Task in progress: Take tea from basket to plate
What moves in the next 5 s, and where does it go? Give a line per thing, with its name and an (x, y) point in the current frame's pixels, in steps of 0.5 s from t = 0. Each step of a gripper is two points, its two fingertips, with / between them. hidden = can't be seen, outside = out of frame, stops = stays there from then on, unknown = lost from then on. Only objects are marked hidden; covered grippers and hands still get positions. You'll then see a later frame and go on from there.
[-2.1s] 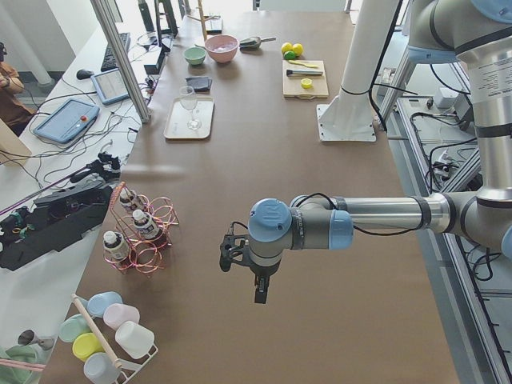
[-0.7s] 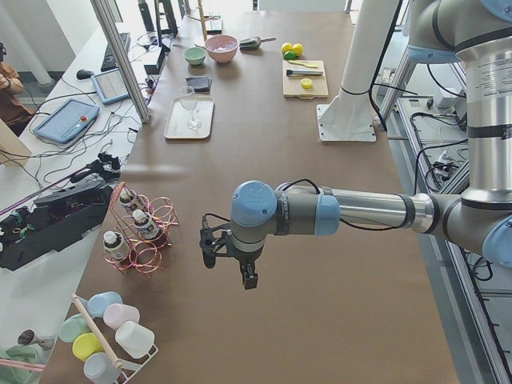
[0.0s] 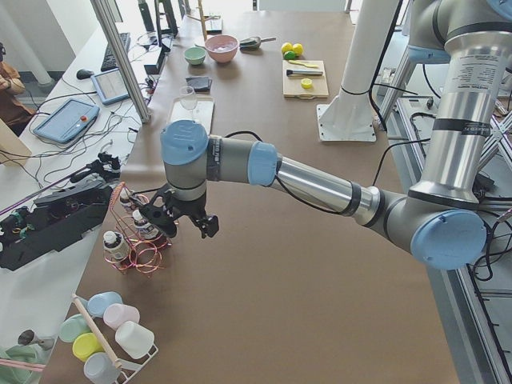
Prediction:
copper wire basket: (142, 233) (142, 233) (142, 233) (142, 233) (142, 233) (142, 233) (142, 233) (141, 232) (148, 224) (174, 195) (200, 167)
tea bottle with white cap: (134, 207) (134, 207) hidden (134, 207) (134, 207) (134, 207) (134, 207) (134, 207) (140, 199) (163, 173) (186, 147)
tea bottle with white cap: (150, 229) (150, 229) (150, 229) (150, 229) (150, 229) (150, 229) (150, 229) (149, 228) (156, 219) (183, 191) (209, 162)
tea bottle with white cap: (119, 250) (119, 250) (119, 250) (119, 250) (119, 250) (119, 250) (119, 250) (119, 249) (127, 240) (155, 211) (183, 183)
robot's left gripper: (206, 237)/(181, 217) (170, 216)/(138, 205) (144, 224)/(111, 214) (129, 211)/(97, 202) (130, 201)/(99, 193) (128, 200)/(98, 192) (128, 202)/(101, 195) (124, 203)/(107, 198) (118, 197)/(110, 195) (128, 163)/(120, 161) (177, 126)/(169, 124)
robot's right gripper: (254, 4)/outside (252, 6)/(251, 1) (246, 16)/(246, 12) (235, 27)/(230, 23) (230, 36)/(221, 33) (231, 38)/(219, 34) (229, 41)/(216, 34) (231, 40)/(216, 34) (231, 42)/(215, 36) (234, 44)/(217, 38) (241, 46)/(223, 41)

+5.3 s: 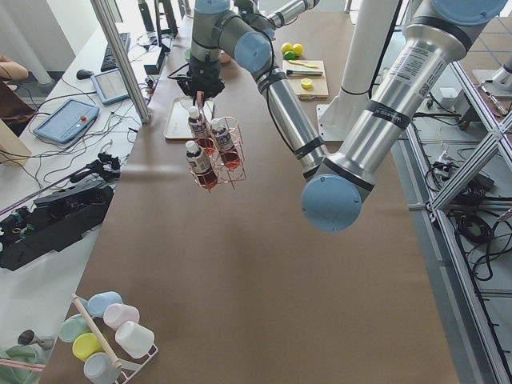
copper wire basket: (217, 149) (232, 135) (248, 121) (262, 109) (260, 110) stops
tea bottle with white cap: (200, 130) (217, 118) (234, 106) (250, 95) stops
tea bottle with white cap: (226, 144) (241, 130) (256, 117) (270, 104) (268, 107) stops
tea bottle with white cap: (201, 165) (218, 149) (235, 133) (251, 118) (250, 119) (250, 120) (252, 121) stops
robot's left gripper: (203, 105)/(196, 104) (228, 91)/(222, 90) (246, 72)/(241, 72) (257, 69)/(252, 68) (258, 70)/(252, 70) (258, 75)/(253, 75) stops
robot's right gripper: (244, 46)/(227, 42) (248, 48)/(230, 44) (253, 53)/(235, 49) (255, 53)/(237, 49) (254, 52)/(236, 48) (255, 50)/(238, 47) (256, 49)/(239, 46) (256, 50)/(238, 46) (258, 53)/(240, 51) (260, 64)/(242, 63) (260, 74)/(241, 72)

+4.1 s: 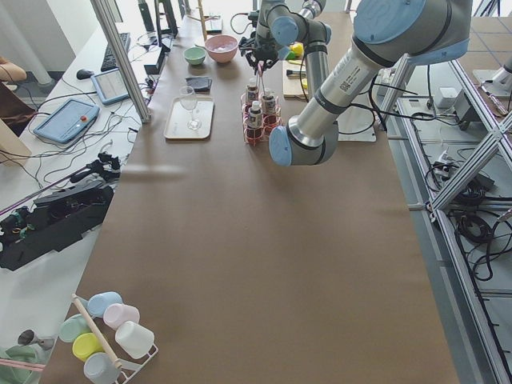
copper wire basket: (261, 114) (261, 114) (261, 114) (261, 114) (261, 114) (261, 114) (260, 113) (259, 111) (259, 110) (259, 107) (249, 115)
tea bottle with white cap: (253, 98) (253, 98) (253, 98) (253, 98) (253, 97) (253, 97) (252, 93) (247, 82) (240, 71) (227, 57) (207, 62)
tea bottle with white cap: (270, 109) (270, 109) (270, 109) (270, 109) (269, 109) (268, 110) (268, 110) (267, 109) (267, 108) (267, 105) (257, 113)
tea bottle with white cap: (254, 122) (254, 122) (254, 122) (254, 122) (252, 122) (250, 122) (249, 122) (249, 121) (249, 120) (249, 117) (237, 126)
robot's right gripper: (259, 55)/(241, 53) (260, 67)/(241, 66) (260, 76)/(242, 73) (260, 80)/(242, 76) (260, 83)/(244, 79) (255, 84)/(249, 82) (253, 81)/(247, 79) (246, 67)/(240, 66) (238, 46)/(231, 46) (221, 32)/(215, 31) (192, 31)/(188, 29)

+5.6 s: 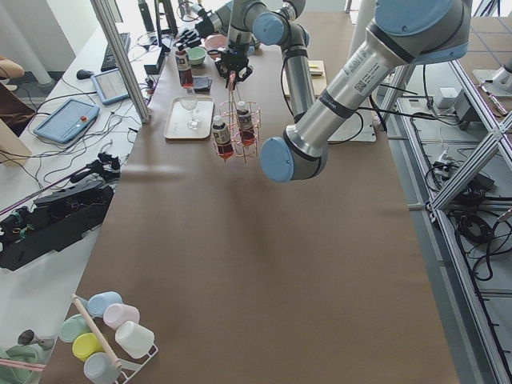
copper wire basket: (236, 126) (212, 155) (188, 183) (155, 216) (146, 228) (144, 234) stops
tea bottle with white cap: (184, 68) (188, 76) (192, 84) (193, 87) stops
tea bottle with white cap: (246, 124) (222, 152) (197, 180) (164, 212) (157, 224) (156, 232) (153, 234) stops
tea bottle with white cap: (222, 138) (195, 168) (168, 199) (131, 231) (121, 245) (119, 255) stops
robot's left gripper: (232, 90)/(227, 89) (206, 117)/(200, 115) (174, 152)/(167, 151) (136, 182)/(129, 180) (116, 208)/(108, 206) (114, 212)/(106, 210) (125, 208)/(95, 200) (147, 204)/(117, 194) (201, 228)/(175, 212) (229, 246)/(211, 223) (239, 264)/(230, 237)
robot's right gripper: (177, 47)/(174, 44) (185, 63)/(182, 59) (188, 70)/(186, 66) (189, 70)/(186, 67) (191, 71)/(186, 64) (194, 70)/(185, 60) (192, 58)/(181, 51) (194, 50)/(184, 47) (202, 54)/(190, 48) (211, 45)/(203, 40) (221, 29)/(213, 24)

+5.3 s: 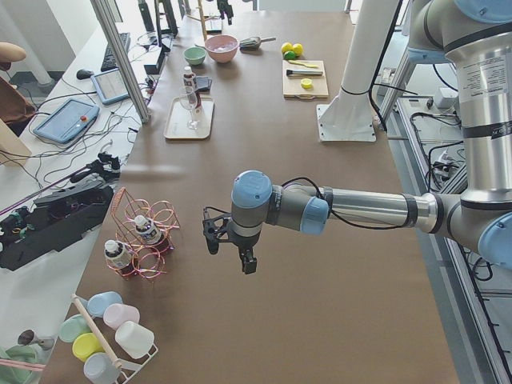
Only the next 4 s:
robot's left gripper: (245, 270)/(237, 242) (247, 274)/(239, 247) (247, 264)/(244, 237) (250, 260)/(251, 234) (252, 261)/(254, 234) (256, 270)/(258, 242) (258, 274)/(259, 246) (258, 276)/(259, 248) (260, 278)/(260, 250)
robot's right gripper: (230, 23)/(223, 18) (251, 19)/(246, 13) (260, 14)/(257, 8) (261, 7)/(258, 2) (261, 7)/(258, 1) (257, 6)/outside stops

